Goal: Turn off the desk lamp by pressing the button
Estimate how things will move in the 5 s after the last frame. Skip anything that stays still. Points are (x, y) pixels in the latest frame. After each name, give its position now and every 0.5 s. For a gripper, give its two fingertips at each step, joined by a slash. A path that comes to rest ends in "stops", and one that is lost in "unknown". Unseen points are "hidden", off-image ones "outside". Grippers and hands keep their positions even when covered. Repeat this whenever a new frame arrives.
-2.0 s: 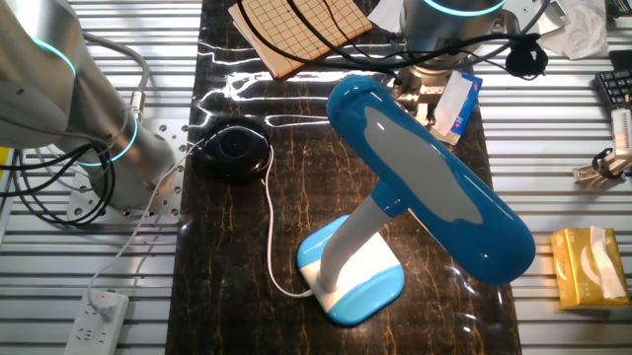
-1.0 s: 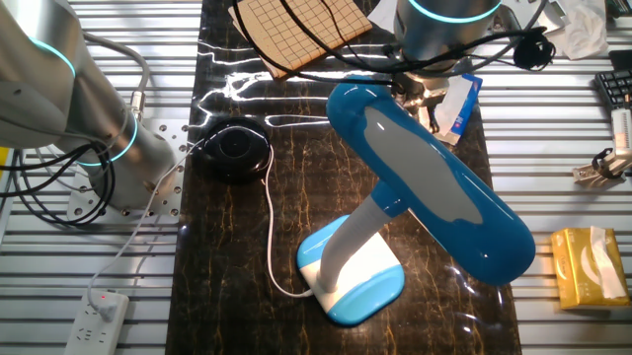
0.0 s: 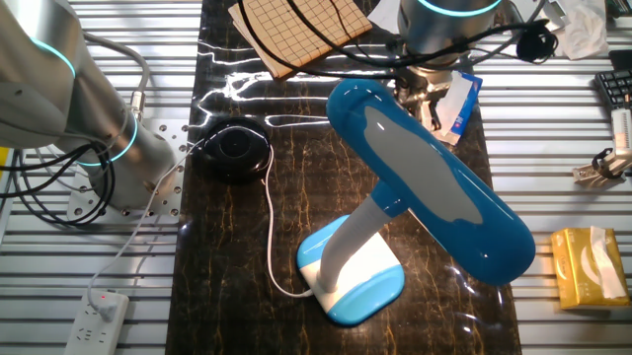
gripper: (405, 125)/(405, 125) (416, 107)/(416, 107) (436, 95)/(436, 95) (448, 106)/(448, 106) (453, 135)/(453, 135) (448, 159)/(448, 159) (437, 170)/(437, 170) (428, 187)/(428, 187) (431, 187)/(431, 187) (439, 183)/(439, 183) (438, 171)/(438, 171)

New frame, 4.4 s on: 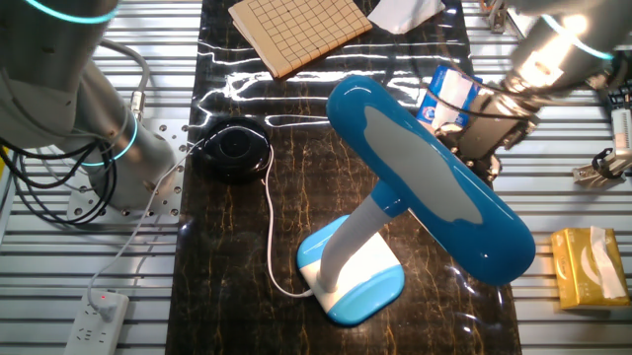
gripper: (438, 185)/(438, 185) (438, 174)/(438, 174) (436, 162)/(436, 162) (431, 159)/(431, 159) (426, 164)/(426, 164) (421, 182)/(421, 182) (417, 193)/(417, 193) (414, 199)/(414, 199) stops

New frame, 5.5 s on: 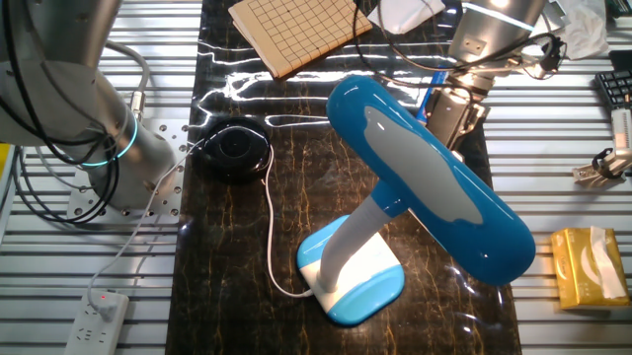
gripper: (413, 200)/(413, 200) (412, 200)/(412, 200) (412, 200)/(412, 200) (406, 212)/(406, 212) (400, 229)/(400, 229) (393, 242)/(393, 242) (390, 243)/(390, 243) (386, 244)/(386, 244) (383, 247)/(383, 247) stops

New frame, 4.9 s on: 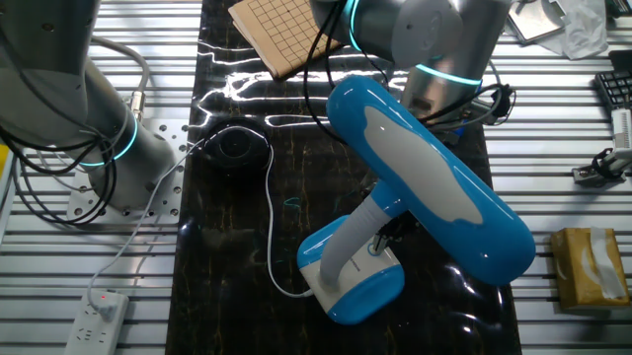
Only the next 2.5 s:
gripper: (379, 250)/(379, 250) (379, 250)/(379, 250) (378, 249)/(378, 249) (381, 248)/(381, 248) (387, 236)/(387, 236) (394, 218)/(394, 218)

